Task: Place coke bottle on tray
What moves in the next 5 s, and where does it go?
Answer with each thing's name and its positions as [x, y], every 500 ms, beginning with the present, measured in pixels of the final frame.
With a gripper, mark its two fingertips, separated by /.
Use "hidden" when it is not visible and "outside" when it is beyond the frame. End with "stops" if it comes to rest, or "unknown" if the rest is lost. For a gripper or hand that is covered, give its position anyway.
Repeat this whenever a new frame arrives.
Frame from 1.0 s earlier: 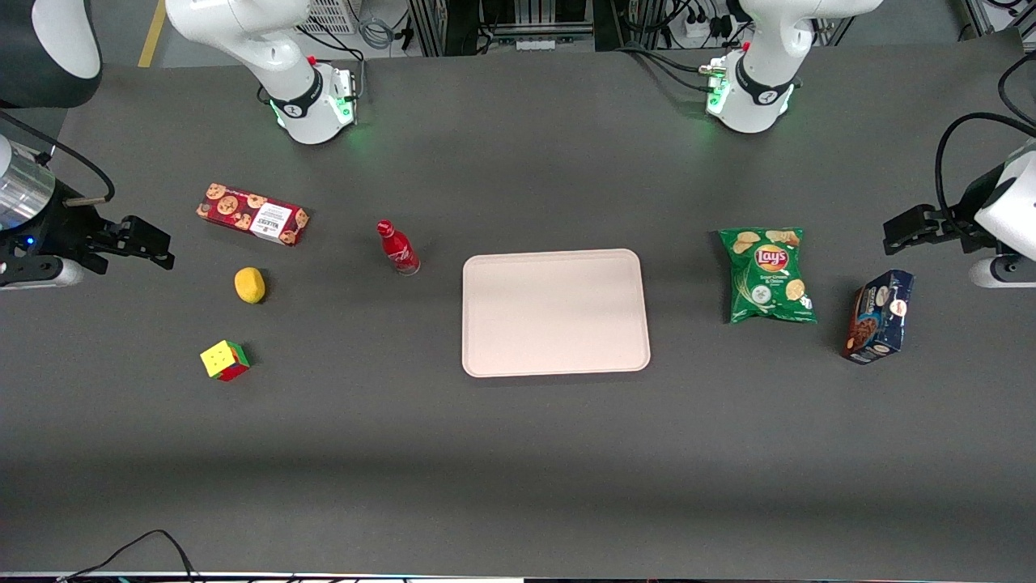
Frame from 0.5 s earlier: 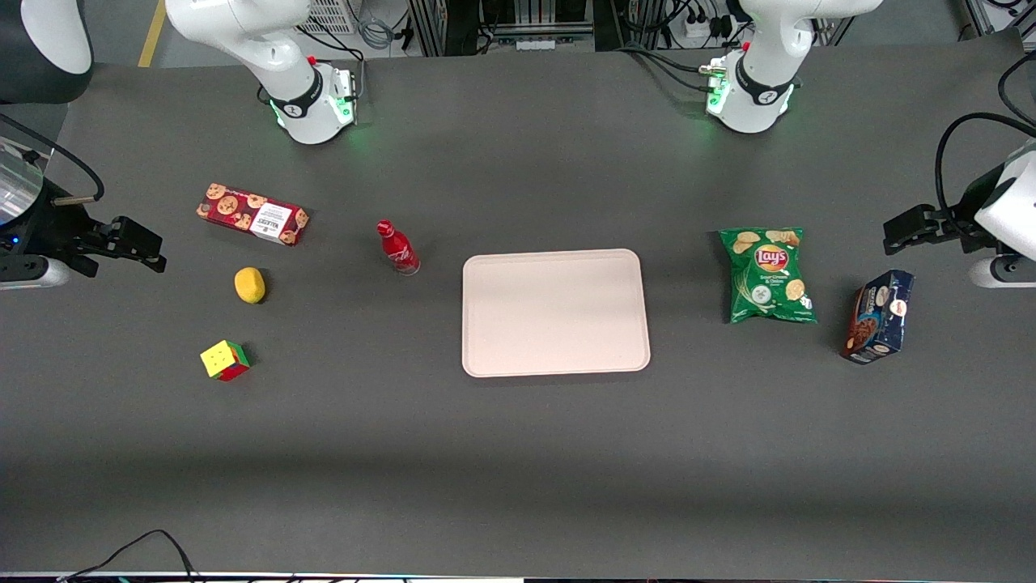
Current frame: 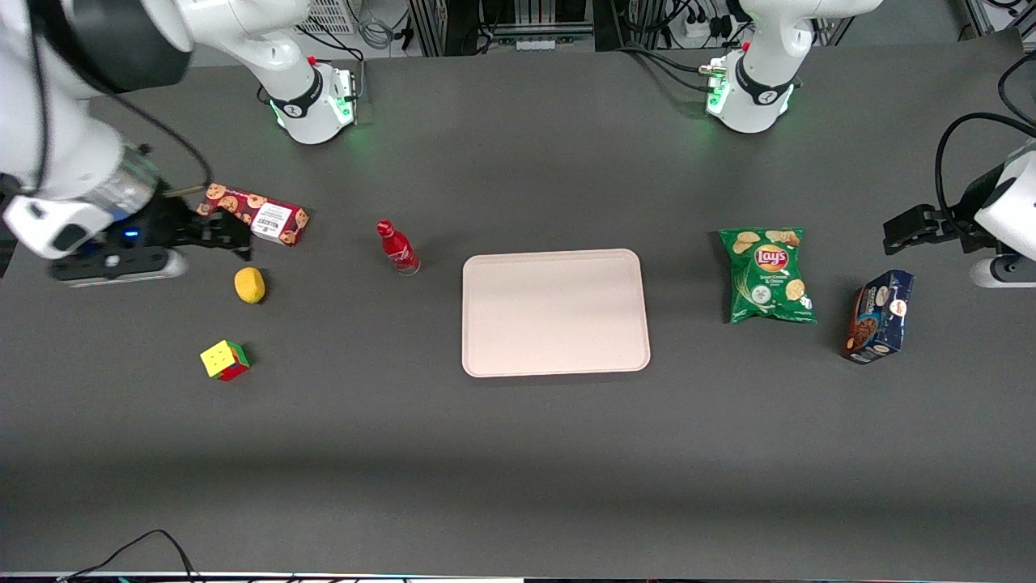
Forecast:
red coke bottle: [398, 248] [398, 248] [398, 248] [398, 248] [398, 248] [398, 248] [398, 248] [398, 248] [398, 248] [404, 248] [431, 252]
gripper: [185, 263]/[246, 256] [308, 241]/[365, 236] [353, 247]/[404, 241] [364, 234]/[410, 228] [364, 234]/[410, 228] [364, 233]/[408, 227] [368, 232]/[408, 227] [374, 233]/[403, 229] [382, 233]/[397, 231] [381, 232]/[396, 231] [361, 208]/[379, 205]

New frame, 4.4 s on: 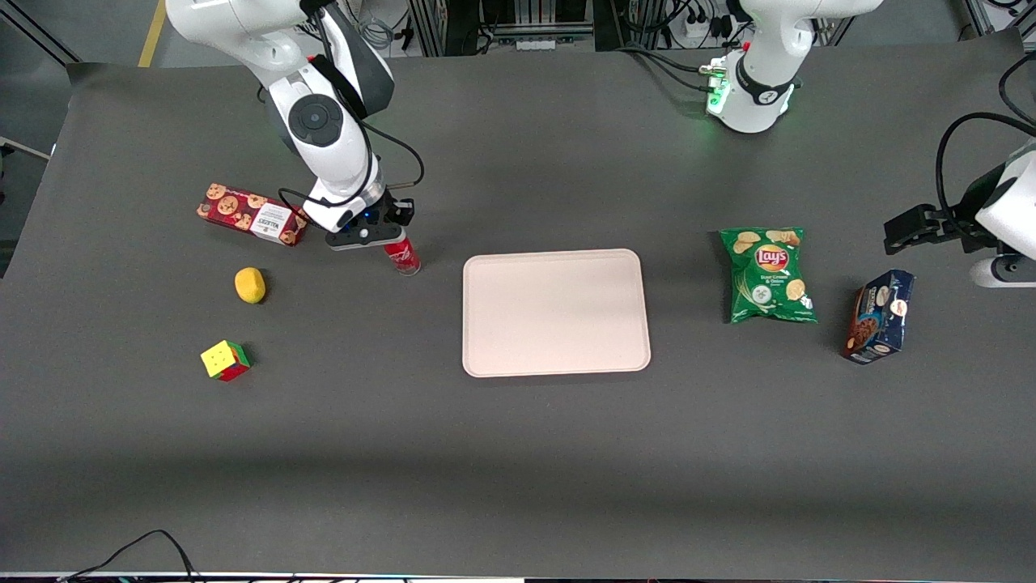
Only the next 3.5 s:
red coke bottle: [398, 248] [425, 251] [452, 254] [478, 259] [486, 297] stops
gripper: [382, 233]/[397, 231] [366, 215]/[383, 213] [360, 198]/[380, 196] [452, 228]/[472, 228] [472, 276]/[490, 277] [480, 294]/[496, 295] [477, 297]/[493, 298] [469, 298]/[505, 300]

